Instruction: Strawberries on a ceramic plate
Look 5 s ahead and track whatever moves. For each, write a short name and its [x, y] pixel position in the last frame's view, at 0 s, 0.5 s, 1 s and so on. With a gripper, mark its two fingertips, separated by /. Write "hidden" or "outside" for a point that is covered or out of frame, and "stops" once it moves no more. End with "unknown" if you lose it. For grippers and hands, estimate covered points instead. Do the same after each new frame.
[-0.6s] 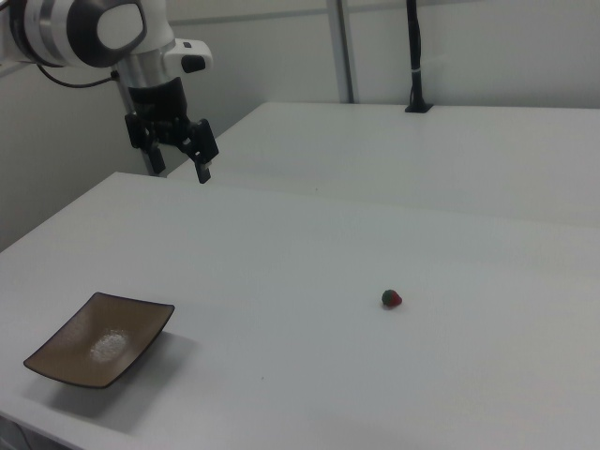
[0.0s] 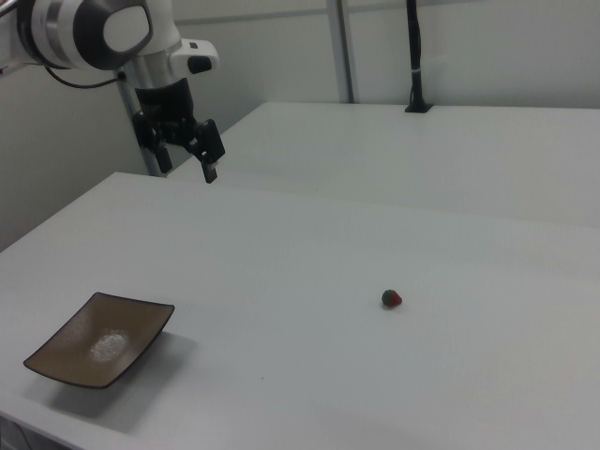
gripper: [211, 180]/[170, 172] [221, 177]/[180, 168] [258, 174]/[219, 164] [325, 191]/[287, 179] [373, 210]/[333, 200] [395, 243]/[353, 239] [404, 265]/[360, 262] [404, 278]/[365, 275] [403, 290]/[378, 290] [405, 299]/[381, 299] [403, 301]/[387, 301]

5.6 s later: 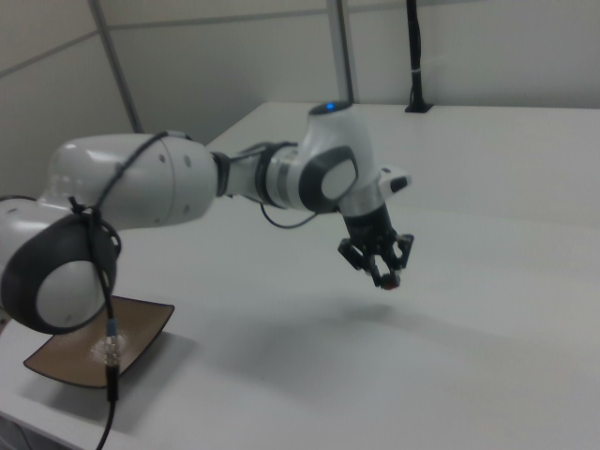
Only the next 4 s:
red strawberry: [389, 281] [311, 250] [233, 219] [182, 244] [138, 281] [119, 308] [116, 329] [116, 338] [117, 344]
gripper: [398, 285]/[382, 286] [340, 240]/[324, 240] [244, 215]/[226, 214] [170, 236]/[152, 235] [129, 284]/[112, 282] [126, 311]/[111, 309] [122, 334]/[107, 331] [126, 338]/[100, 333] [146, 283]/[108, 275]

